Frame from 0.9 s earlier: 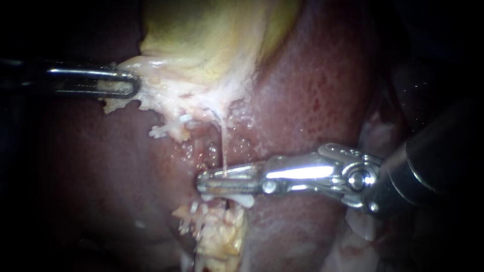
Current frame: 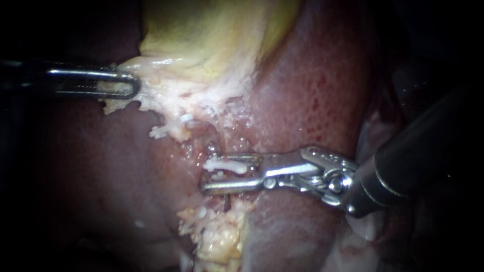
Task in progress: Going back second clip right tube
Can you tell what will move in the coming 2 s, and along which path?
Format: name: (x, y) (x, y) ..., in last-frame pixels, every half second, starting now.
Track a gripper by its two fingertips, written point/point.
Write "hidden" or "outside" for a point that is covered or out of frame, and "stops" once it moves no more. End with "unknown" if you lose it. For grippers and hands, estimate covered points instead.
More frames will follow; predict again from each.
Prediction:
left gripper: (139, 85)/(137, 90) (138, 85)/(136, 90) (137, 85)/(134, 91) (138, 86)/(136, 91) (155, 93)/(152, 98)
right gripper: (209, 159)/(203, 187) (239, 149)/(235, 184) (267, 140)/(265, 182) (280, 136)/(280, 185) (285, 135)/(286, 185)

